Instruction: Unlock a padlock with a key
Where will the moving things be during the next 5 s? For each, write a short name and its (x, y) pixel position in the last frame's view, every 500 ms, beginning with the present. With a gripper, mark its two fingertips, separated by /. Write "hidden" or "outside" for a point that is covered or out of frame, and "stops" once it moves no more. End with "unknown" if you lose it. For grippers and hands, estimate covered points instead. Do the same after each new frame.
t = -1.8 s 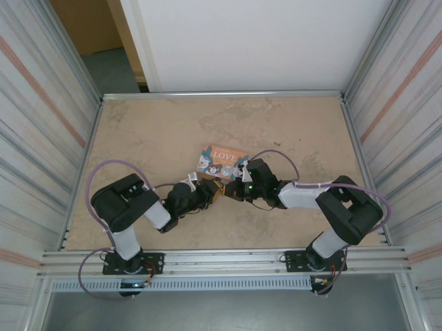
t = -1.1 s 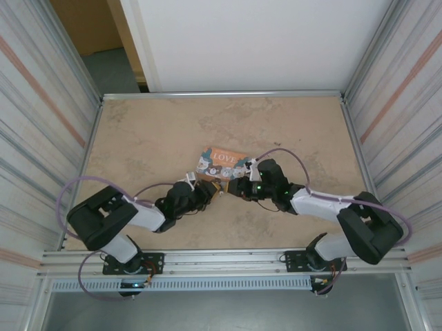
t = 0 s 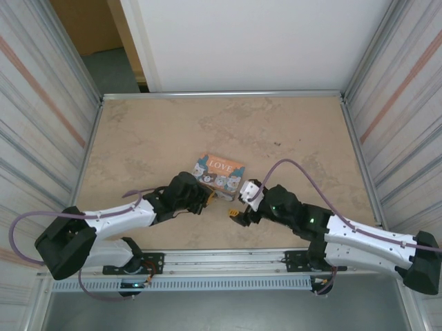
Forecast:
orange LOVE tin box: (218, 176) (219, 176) (219, 176) (219, 176) (219, 176) (219, 176) (220, 174) (223, 172) (226, 175) (228, 174) (230, 174)
small blue padlock: (213, 194) (214, 194) hidden hidden hidden hidden hidden (227, 190) (231, 195) (234, 193) (238, 191)
small silver key: (215, 198) (216, 199) hidden hidden hidden hidden hidden (229, 192) (234, 197) (238, 195) (243, 195)
robot's left gripper: (212, 192)/(212, 190) (214, 192)/(215, 191) (215, 193)/(215, 192) (215, 194)/(216, 193) (216, 194)/(216, 193) (216, 194)/(216, 192) (217, 192)/(217, 191) (221, 186)/(222, 185) (230, 194)/(230, 193) (222, 201)/(226, 190) (205, 195)/(213, 183)
robot's right gripper: (229, 207)/(242, 186) (224, 212)/(229, 191) (220, 205)/(222, 194) (220, 202)/(222, 195) (219, 201)/(220, 196) (219, 198)/(219, 197) (220, 196)/(220, 196) (226, 189)/(226, 189) (234, 198)/(234, 197) (237, 195)/(237, 195) (243, 192)/(243, 192)

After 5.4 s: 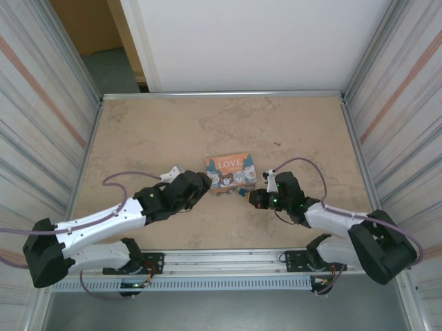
robot's left gripper: (196, 189)/(206, 177) (191, 188)/(200, 177) (180, 186)/(192, 175) (178, 176)/(193, 166) (192, 173)/(207, 164) (202, 176)/(217, 168) (202, 179)/(216, 171) (201, 180)/(215, 173) (195, 172)/(209, 165) (210, 161)/(217, 159) (219, 167)/(223, 165)
robot's right gripper: (248, 195)/(248, 195) (248, 200)/(248, 200) (251, 200)/(255, 201) (248, 190)/(260, 192) (243, 184)/(256, 187) (240, 180)/(254, 184) (238, 175)/(252, 178) (236, 173)/(251, 175) (244, 176)/(258, 177) (244, 178)/(257, 177) (239, 182)/(252, 181)

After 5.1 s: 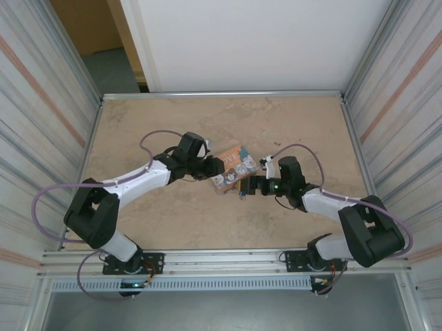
small blue padlock: (242, 192) (242, 192) (242, 192) (242, 192) (240, 193) (243, 194) (244, 195) (245, 194) (247, 190) (248, 185) (247, 179)
small silver key: (242, 198) (243, 198) (243, 198) (242, 198) (240, 199) (243, 201) (245, 202) (246, 200) (248, 197) (247, 191) (245, 185)
robot's left gripper: (219, 168)/(224, 167) (220, 172)/(225, 171) (221, 174)/(226, 173) (221, 174)/(226, 173) (221, 174)/(226, 173) (222, 174)/(226, 172) (222, 174)/(226, 172) (224, 174)/(229, 173) (228, 175)/(232, 174) stops
robot's right gripper: (238, 183)/(250, 182) (234, 185)/(245, 183) (231, 185)/(242, 183) (231, 186)/(240, 184) (233, 187)/(239, 186) (236, 188)/(240, 187) (240, 188)/(241, 187) (243, 188)/(244, 188) (247, 183)/(247, 183) (249, 177)/(249, 177) (249, 171)/(249, 171)

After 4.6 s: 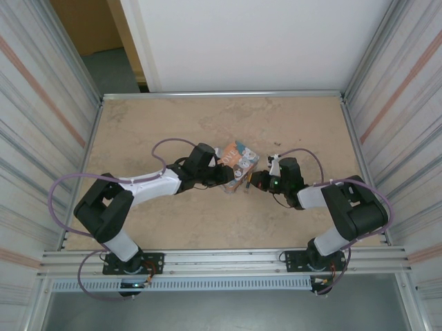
orange LOVE tin box: (235, 166) (233, 165) (233, 165) (230, 163) (223, 162) (219, 162) stops
small blue padlock: (248, 184) (247, 178) (248, 174) (252, 172) (255, 175) (257, 183) (257, 193) (257, 200) (258, 206) (260, 214) (257, 220)
small silver key: (247, 190) (244, 183) (246, 180) (250, 178) (254, 181) (257, 190) (258, 200) (258, 206) (259, 213) (261, 221) (258, 227)
robot's left gripper: (230, 176)/(234, 175) (231, 176)/(235, 175) (231, 176)/(235, 175) (225, 177)/(229, 175) (213, 169)/(218, 167) (206, 168)/(213, 165) (182, 170)/(191, 167) (162, 182)/(175, 177) (156, 191)/(172, 184) (154, 197)/(171, 190) (155, 200)/(173, 192)
robot's right gripper: (249, 176)/(249, 176) (249, 169)/(249, 169) (251, 165)/(251, 165) (254, 164)/(254, 164) (257, 165)/(257, 165) (259, 175)/(259, 175) (255, 183)/(255, 183) (255, 190)/(255, 190) (256, 198)/(256, 198) (257, 206)/(257, 206) (252, 213)/(253, 213)

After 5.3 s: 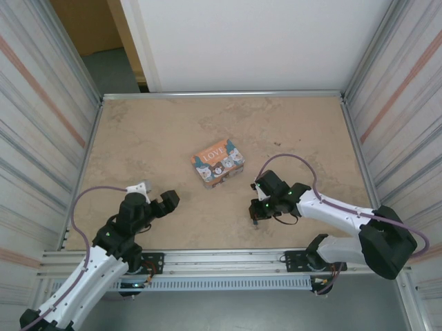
robot's left gripper: (156, 200)/(173, 192) (156, 200)/(174, 192) (156, 200)/(173, 191) (156, 201)/(174, 192) (156, 201)/(174, 192) (157, 203)/(174, 193) (158, 203)/(175, 193) (150, 192)/(168, 180) (130, 174)/(150, 163) (116, 164)/(141, 155) (114, 168)/(139, 160)
robot's right gripper: (251, 213)/(251, 213) (248, 214)/(248, 214) (246, 214)/(246, 214) (245, 214)/(246, 214) (244, 214)/(248, 213) (244, 208)/(253, 206) (250, 194)/(270, 191) (264, 179)/(285, 179) (288, 164)/(310, 169) (307, 153)/(330, 160) (301, 156)/(324, 160)

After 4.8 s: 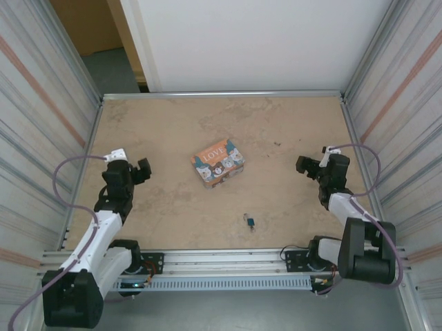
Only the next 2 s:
robot's left gripper: (113, 168)/(137, 159) (117, 164)/(142, 158) (127, 159)/(151, 157) (129, 156)/(153, 155) (131, 154)/(154, 153)
robot's right gripper: (304, 157)/(326, 163) (300, 152)/(322, 156) (296, 151)/(318, 153) stops

